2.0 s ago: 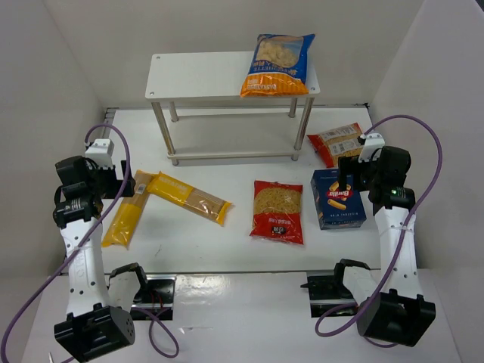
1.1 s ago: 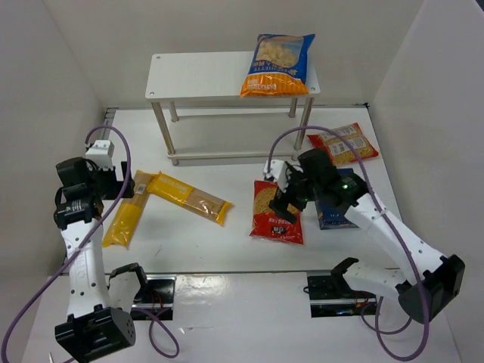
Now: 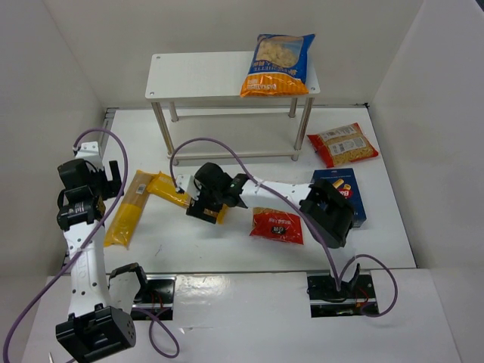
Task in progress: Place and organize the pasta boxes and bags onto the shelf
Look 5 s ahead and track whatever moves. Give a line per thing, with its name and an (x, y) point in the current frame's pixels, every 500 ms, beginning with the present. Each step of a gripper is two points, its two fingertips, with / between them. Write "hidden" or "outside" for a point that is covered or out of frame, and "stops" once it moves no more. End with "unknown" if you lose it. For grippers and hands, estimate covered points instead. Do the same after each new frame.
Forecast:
yellow spaghetti bag: (188, 197) (188, 197) (188, 197) (188, 198) (184, 199) (202, 211) (226, 192) (242, 173) (257, 168) (276, 187) (278, 187)
robot's right gripper: (204, 216)/(210, 192) (202, 214)/(209, 192) (201, 216)/(207, 194) (201, 216)/(207, 195) (198, 207)/(200, 200) (218, 219)/(220, 211) (236, 195)/(241, 188) (245, 178)/(251, 171) (261, 163)/(268, 158) (259, 152)/(273, 143) (275, 182)/(292, 164)

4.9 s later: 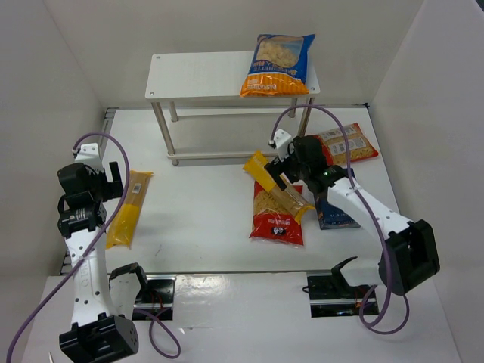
yellow spaghetti bag: (278, 187) (278, 187) (278, 187) (274, 188) (271, 179) (267, 161) (262, 152) (266, 147) (270, 142) (270, 138) (273, 133)
robot's right gripper: (275, 177)/(294, 159) (273, 197)/(287, 179) (272, 201)/(286, 184) (272, 194)/(277, 188) (269, 186)/(274, 178) (265, 167)/(274, 161) (261, 162)/(270, 157) (265, 160)/(274, 156) (268, 148)/(276, 143) (270, 144)/(278, 138) (273, 137)/(281, 132)

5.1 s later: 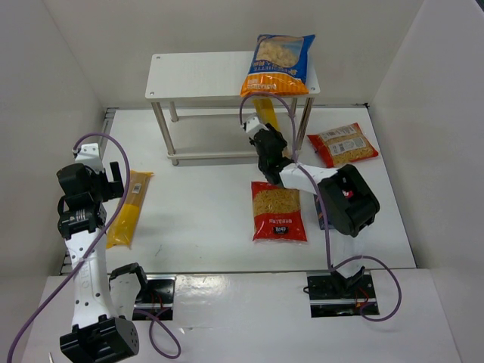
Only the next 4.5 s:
robot's left gripper: (86, 186)/(117, 181) (86, 186)/(117, 181) (86, 186)/(117, 181) (85, 186)/(116, 181) (85, 186)/(117, 181) (86, 186)/(117, 181) (87, 185)/(118, 181) (90, 185)/(121, 181) (93, 186)/(124, 183) (96, 186)/(127, 184)
robot's right gripper: (273, 137)/(281, 132) (275, 135)/(282, 130) (277, 136)/(285, 131) (276, 131)/(283, 126) (277, 124)/(287, 119) (271, 134)/(286, 126) (265, 144)/(288, 131) (313, 169)/(341, 158) (311, 180)/(336, 171) (308, 183)/(332, 173)

